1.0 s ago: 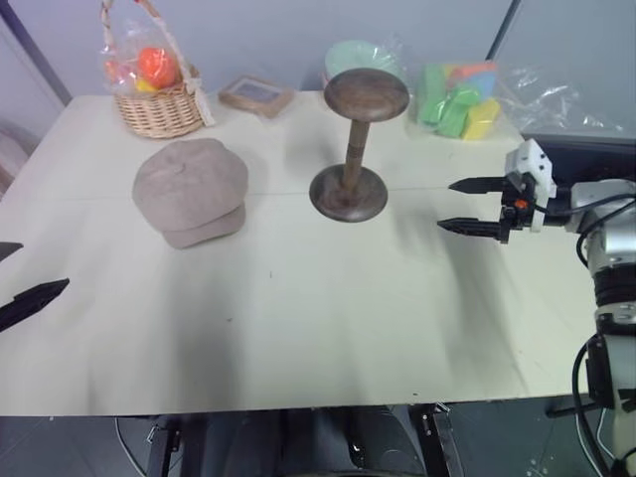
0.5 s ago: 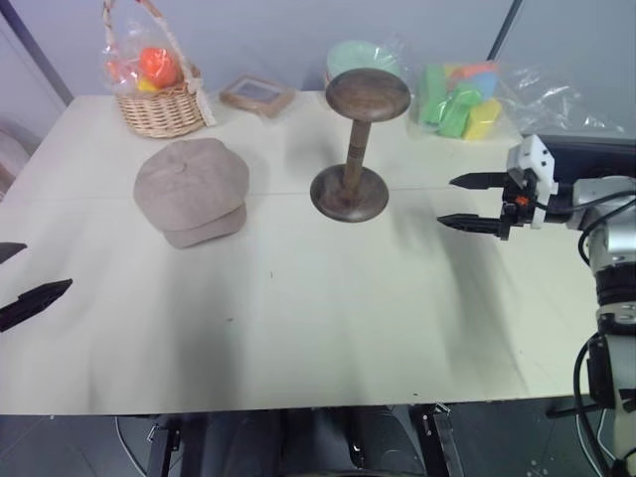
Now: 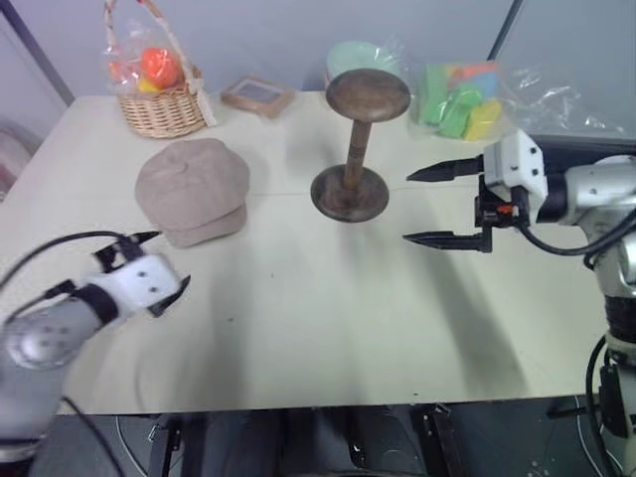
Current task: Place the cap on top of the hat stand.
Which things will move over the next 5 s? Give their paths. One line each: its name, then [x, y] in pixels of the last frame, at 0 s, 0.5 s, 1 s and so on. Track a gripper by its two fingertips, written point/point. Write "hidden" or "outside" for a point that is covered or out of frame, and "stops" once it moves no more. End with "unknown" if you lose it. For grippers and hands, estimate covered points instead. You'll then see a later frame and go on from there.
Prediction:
beige newsboy cap: [192, 191] [198, 187] [205, 184] [233, 148] [354, 4] [364, 59] [374, 113] [382, 136] [372, 136] [365, 133] [363, 135]
left gripper: [162, 232]/[190, 276] [180, 219]/[199, 249] [197, 206]/[207, 221] [204, 192]/[209, 198] outside outside [281, 177]/[295, 227] [221, 176]/[232, 222] [216, 123]/[223, 162] [225, 143]/[229, 183] [224, 142]/[228, 182]
right gripper: [405, 179]/[402, 236] [406, 174]/[399, 234] [407, 169]/[396, 232] [433, 151]/[414, 215] [539, 95]/[498, 158] [516, 127]/[478, 186] [494, 158]/[457, 213] [424, 179]/[387, 227] [374, 172]/[346, 210] [358, 185]/[357, 201] [371, 183]/[363, 205]

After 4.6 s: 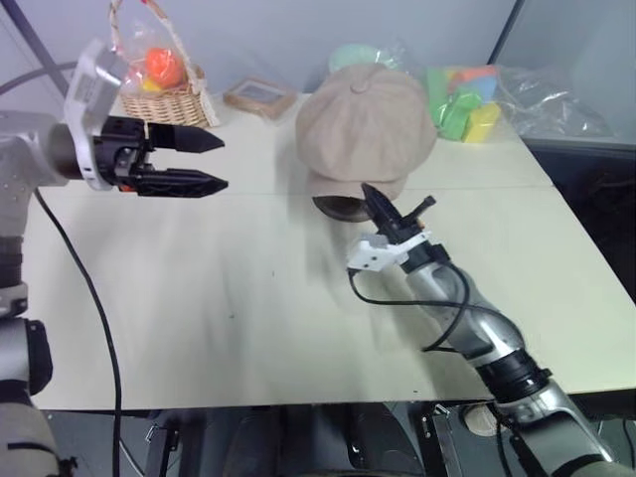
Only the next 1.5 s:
right gripper: [362, 183]/[361, 199] [374, 183]/[364, 207] [385, 184]/[368, 216] [404, 199]/[382, 236]

